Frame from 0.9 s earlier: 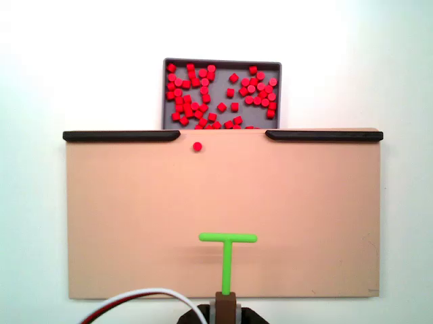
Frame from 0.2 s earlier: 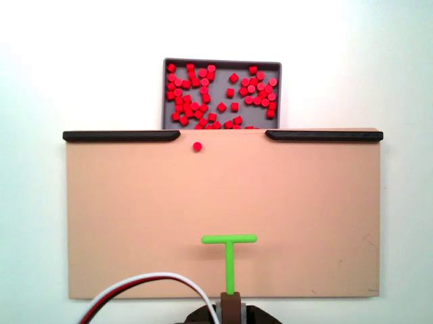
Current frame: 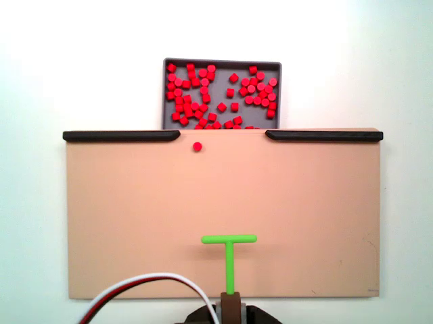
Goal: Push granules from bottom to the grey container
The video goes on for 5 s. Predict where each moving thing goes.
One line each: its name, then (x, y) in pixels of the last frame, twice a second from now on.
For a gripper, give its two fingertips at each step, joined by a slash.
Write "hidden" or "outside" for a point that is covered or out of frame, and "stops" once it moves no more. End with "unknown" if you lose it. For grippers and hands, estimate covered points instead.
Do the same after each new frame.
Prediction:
red cylindrical granule: (198, 146) (198, 146) (198, 146) (198, 146) (198, 146) (198, 146) (198, 146) (197, 143) (196, 133) (194, 126) (194, 126)
green T-shaped pusher with brown handle: (230, 273) (230, 273) (230, 273) (228, 273) (227, 262) (224, 239) (217, 225) (211, 200) (211, 158) (221, 157) (228, 228)
black robot gripper: (219, 304)/(244, 304) (219, 304)/(244, 304) (219, 304)/(244, 304) (217, 304)/(242, 303) (215, 291)/(240, 291) (212, 266)/(235, 266) (206, 249)/(228, 250) (200, 224)/(221, 224) (200, 181)/(222, 181) (208, 153)/(229, 153) outside

